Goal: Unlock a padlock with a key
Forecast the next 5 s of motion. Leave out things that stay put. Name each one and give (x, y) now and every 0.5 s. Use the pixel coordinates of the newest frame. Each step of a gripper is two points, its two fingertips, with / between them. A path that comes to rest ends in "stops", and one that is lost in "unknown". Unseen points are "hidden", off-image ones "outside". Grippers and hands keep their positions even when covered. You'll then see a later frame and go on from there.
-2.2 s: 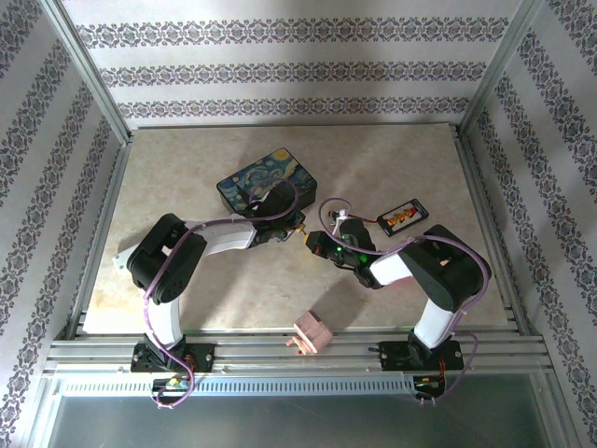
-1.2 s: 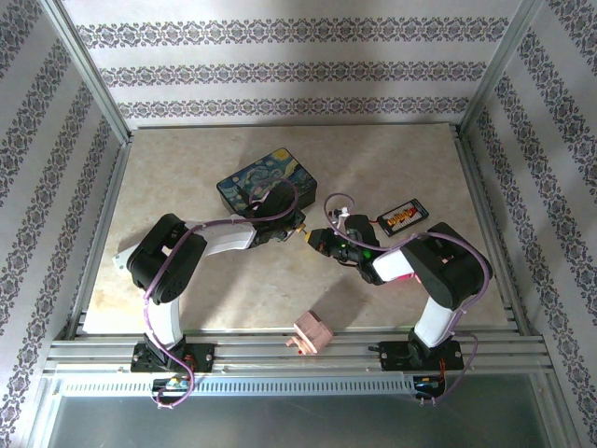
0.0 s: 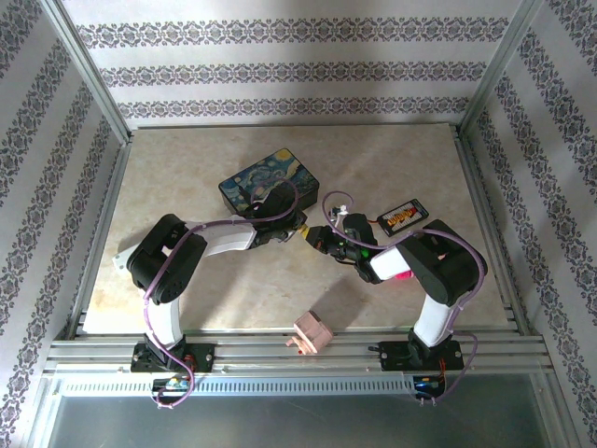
robot's right gripper: (305, 232)/(305, 232) (306, 232)/(306, 232) (306, 233)/(306, 233) (306, 230)/(309, 231) (313, 228)/(318, 230) (309, 234)/(313, 235) (308, 232)/(310, 233) (308, 232)/(308, 232) (308, 232)/(308, 232) (307, 231)/(308, 232) (311, 230)/(316, 231)

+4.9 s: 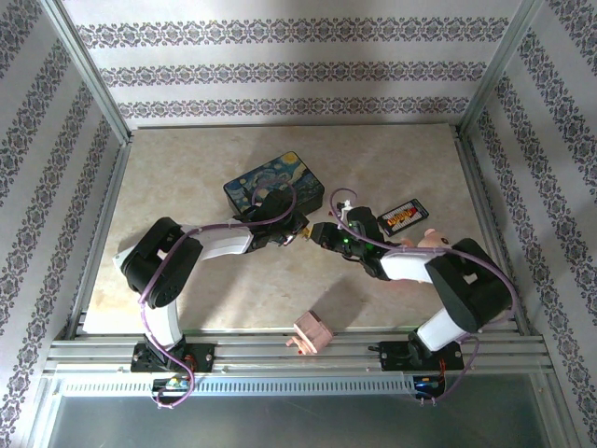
robot's right gripper: (310, 230)/(314, 231) (312, 233)/(317, 233) (308, 235)/(312, 236) (306, 234)/(306, 234) (305, 233)/(305, 233) (305, 233)/(305, 233) (304, 233)/(308, 233) (304, 235)/(309, 234) (304, 235)/(312, 233) (303, 244)/(311, 241) (298, 240)/(305, 236)

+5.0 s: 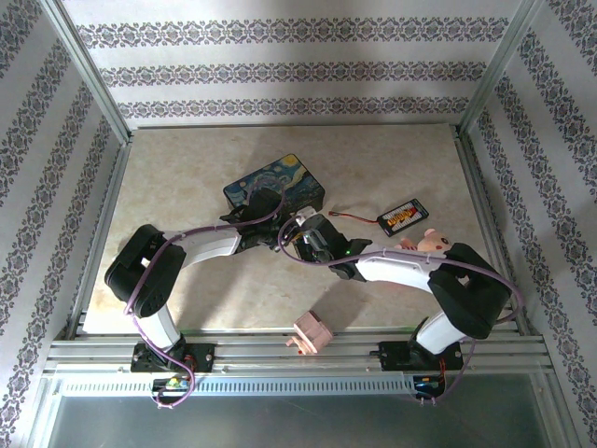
robot's right gripper: (298, 240)/(305, 236) (301, 238)/(303, 237) (302, 237)/(302, 237) (303, 234)/(303, 234) (299, 234)/(299, 234) (298, 232)/(298, 232) (297, 232)/(297, 232) (302, 227)/(304, 229) (305, 226)/(308, 227) (303, 242)/(309, 240) (295, 239)/(302, 235)

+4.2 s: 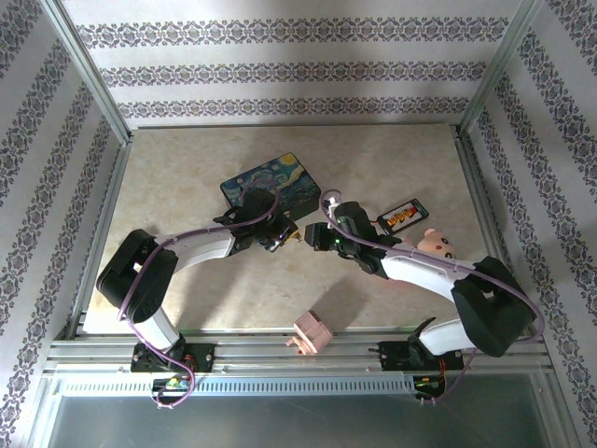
robot's left gripper: (297, 228)/(299, 226) (297, 228)/(298, 226) (297, 228)/(298, 226) (296, 228)/(298, 226) (296, 229)/(297, 227) (294, 237)/(307, 220) (281, 227)/(300, 205) (258, 215)/(281, 196) (255, 215)/(279, 197) stops
robot's right gripper: (306, 230)/(310, 230) (295, 239)/(302, 236) (296, 239)/(303, 235) (297, 238)/(297, 238) (297, 238)/(297, 238) (303, 236)/(303, 236) (304, 235)/(304, 235) (303, 238)/(303, 238) (301, 237)/(307, 238) (299, 231)/(310, 231) (296, 235)/(307, 233)

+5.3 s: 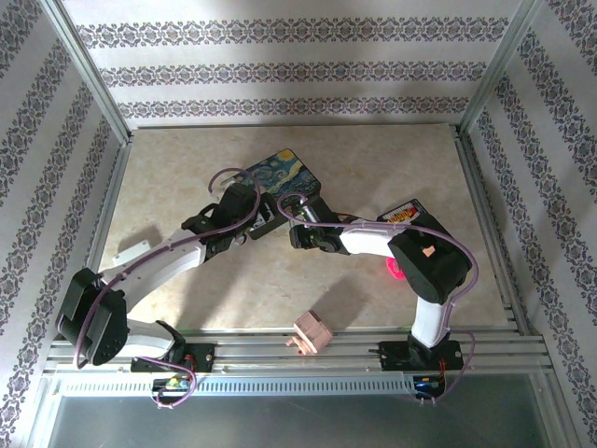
robot's left gripper: (243, 214)/(271, 199) (226, 202)/(258, 190) (224, 200)/(256, 193) (223, 204)/(256, 198) (227, 208)/(259, 201) (229, 212)/(261, 204) stops
robot's right gripper: (295, 236)/(307, 233) (294, 236)/(307, 233) (298, 234)/(305, 233) (299, 234)/(306, 233) (299, 232)/(305, 232) (299, 229)/(304, 231) (298, 228)/(303, 229) (297, 227)/(301, 229) stops

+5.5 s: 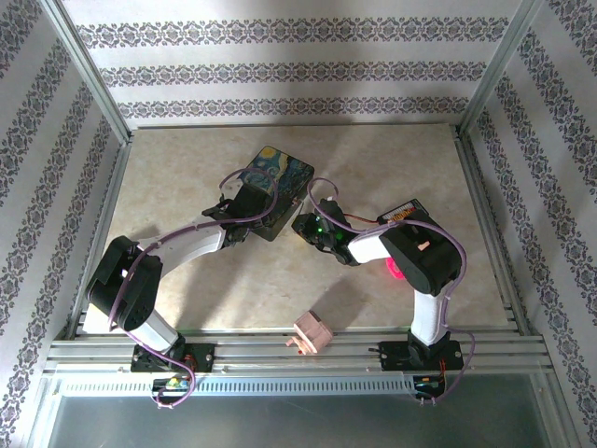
brass padlock: (298, 217) (298, 216) (305, 206) (311, 207) (334, 219) (350, 234) (346, 243) (337, 245) stops
small key: (296, 231) (297, 230) (301, 219) (307, 220) (330, 232) (348, 247) (346, 256) (340, 258) stops
robot's left gripper: (229, 214)/(261, 205) (229, 214)/(261, 205) (229, 214)/(261, 206) (229, 214)/(261, 205) (223, 216)/(255, 207) (219, 219)/(250, 210) (219, 219)/(251, 210) (219, 219)/(251, 210) (220, 219)/(251, 210) (220, 222)/(249, 209) (228, 220)/(253, 206)
robot's right gripper: (296, 221)/(299, 224) (296, 220)/(299, 223) (301, 210)/(304, 213) (306, 211)/(308, 213) (324, 214)/(328, 216) (359, 247)/(364, 248) (347, 251)/(353, 251) (334, 254)/(341, 253) (325, 249)/(340, 248) (315, 183)/(345, 183) (296, 159)/(313, 159)

